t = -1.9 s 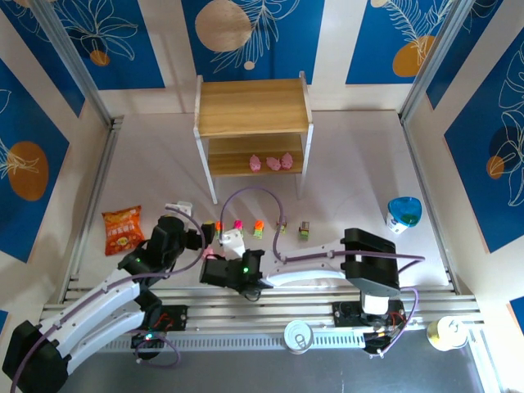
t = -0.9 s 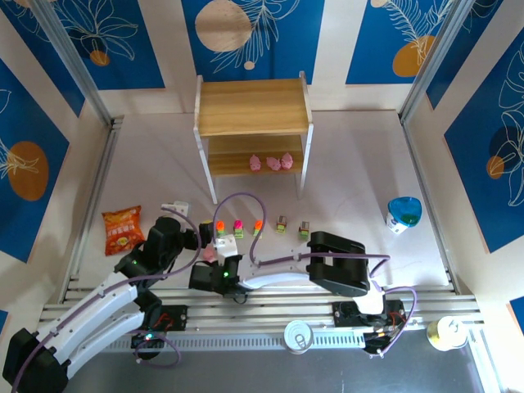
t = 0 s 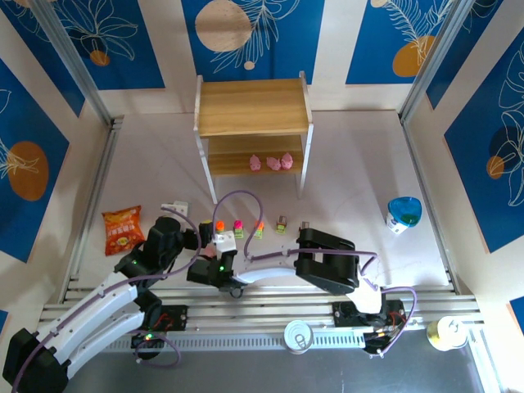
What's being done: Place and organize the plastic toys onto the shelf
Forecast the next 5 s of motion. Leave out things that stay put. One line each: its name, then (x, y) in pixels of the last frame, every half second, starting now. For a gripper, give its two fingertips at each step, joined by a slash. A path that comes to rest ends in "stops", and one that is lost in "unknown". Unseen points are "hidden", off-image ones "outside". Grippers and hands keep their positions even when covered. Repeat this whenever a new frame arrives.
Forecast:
robot's left gripper: (178, 217)/(207, 221) (178, 217)/(207, 221) (178, 217)/(207, 221) (178, 217)/(207, 221) (180, 217)/(208, 222) (182, 217)/(211, 223) (187, 217)/(215, 225) stops
robot's right gripper: (225, 258)/(237, 255) (224, 257)/(235, 255) (225, 257)/(235, 255) (231, 257)/(239, 255) (242, 244)/(250, 243) (245, 213)/(253, 211) (236, 184)/(243, 183) (232, 169)/(239, 167) (236, 165)/(243, 164) stops

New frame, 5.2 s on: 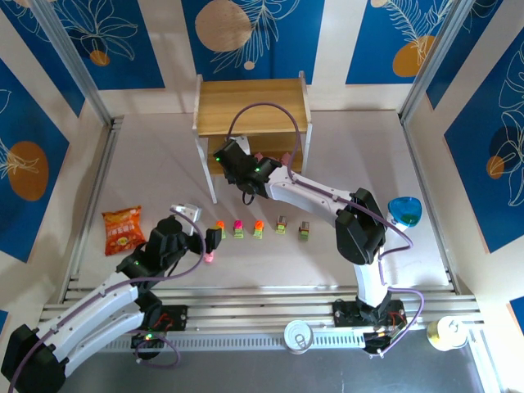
robot's left gripper: (191, 218)/(218, 227) (191, 218)/(218, 227) (190, 216)/(217, 225) (188, 215)/(215, 224) (194, 228)/(222, 238) (190, 239)/(217, 244) (188, 249)/(213, 252) (191, 256)/(215, 259) (197, 257)/(217, 259) (200, 255)/(213, 256) (205, 253)/(213, 253)
robot's right gripper: (236, 165)/(246, 162) (236, 165)/(248, 162) (237, 172)/(248, 169) (241, 195)/(253, 191) (269, 232)/(281, 227) (287, 247)/(299, 243) (291, 255)/(303, 251) stops

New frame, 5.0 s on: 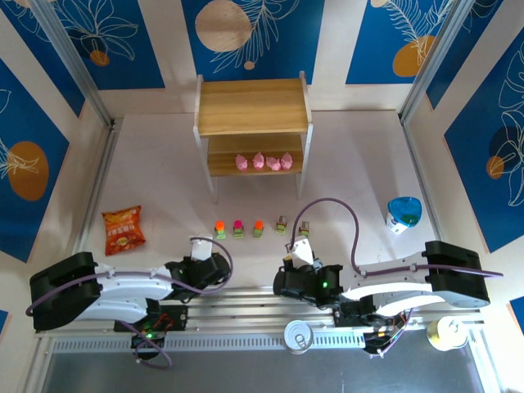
robot's left gripper: (205, 253)/(213, 253) (211, 248)/(217, 249) (220, 224)/(228, 225) (224, 193)/(232, 193) (225, 173)/(233, 174) (223, 168)/(230, 168) (221, 166)/(229, 166) (219, 165)/(231, 165) (219, 164)/(235, 164) (216, 166)/(233, 166) (218, 173)/(235, 174)

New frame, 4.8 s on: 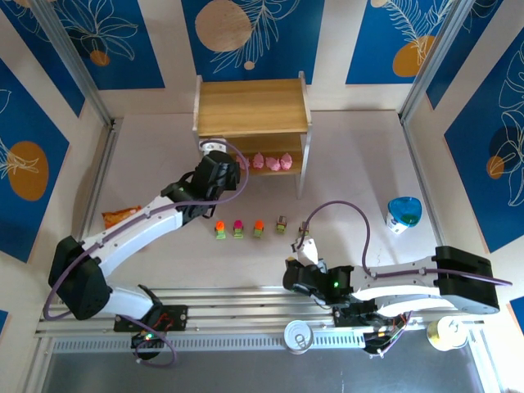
robot's left gripper: (216, 165)/(233, 165) (224, 186)/(241, 190) (218, 208)/(238, 215) (216, 210)/(238, 219) (215, 208)/(237, 216) (215, 209)/(238, 217) (215, 210)/(238, 218) (215, 210)/(238, 218) (220, 210)/(243, 220) (228, 209)/(250, 222) (228, 209)/(250, 222)
robot's right gripper: (292, 257)/(303, 254) (301, 253)/(314, 250) (311, 235)/(325, 235) (297, 227)/(311, 227) (299, 223)/(313, 224) (300, 223)/(312, 225) (301, 224)/(308, 225) (302, 224)/(309, 224) (303, 211)/(311, 211) (295, 182)/(303, 181) (292, 147)/(300, 146)

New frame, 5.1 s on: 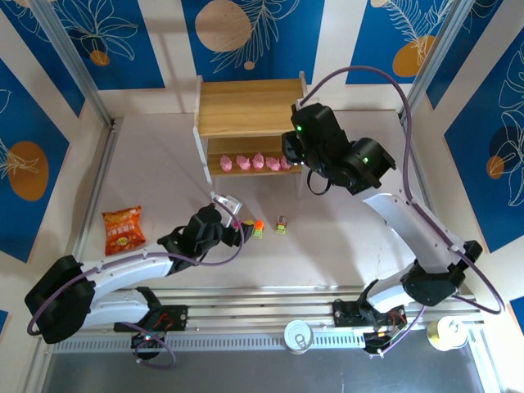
robot's left gripper: (228, 209)/(250, 222) (228, 209)/(250, 222) (227, 208)/(250, 222) (227, 208)/(250, 222) (227, 208)/(250, 222) (227, 209)/(250, 222) (224, 206)/(247, 219) (210, 202)/(235, 212) (213, 204)/(238, 215) (214, 205)/(240, 216) (211, 204)/(237, 213)
robot's right gripper: (289, 139)/(298, 138) (286, 116)/(294, 115) (288, 111)/(296, 110) (294, 109)/(302, 108) (293, 107)/(303, 106) (291, 107)/(305, 106) (298, 98)/(313, 97) (290, 147)/(305, 143) (282, 194)/(296, 192) (280, 213)/(293, 212) (273, 218)/(285, 217)

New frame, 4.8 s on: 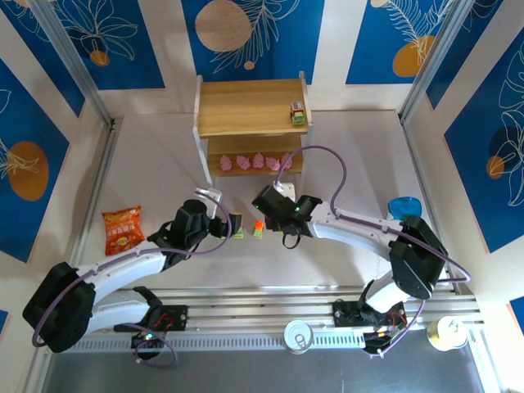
robot's left gripper: (211, 204)/(237, 213) (211, 204)/(238, 214) (212, 205)/(238, 214) (212, 206)/(238, 215) (212, 206)/(238, 215) (213, 206)/(238, 215) (214, 206)/(239, 216) (218, 207)/(243, 217) (230, 212)/(253, 228) (224, 208)/(249, 224) (220, 207)/(246, 222)
robot's right gripper: (274, 216)/(286, 216) (274, 219)/(286, 220) (276, 220)/(288, 221) (277, 220)/(288, 221) (278, 220)/(287, 221) (280, 220)/(287, 220) (280, 218)/(288, 218) (280, 205)/(288, 204) (281, 183)/(290, 181) (273, 150)/(282, 148) (274, 123)/(283, 122)

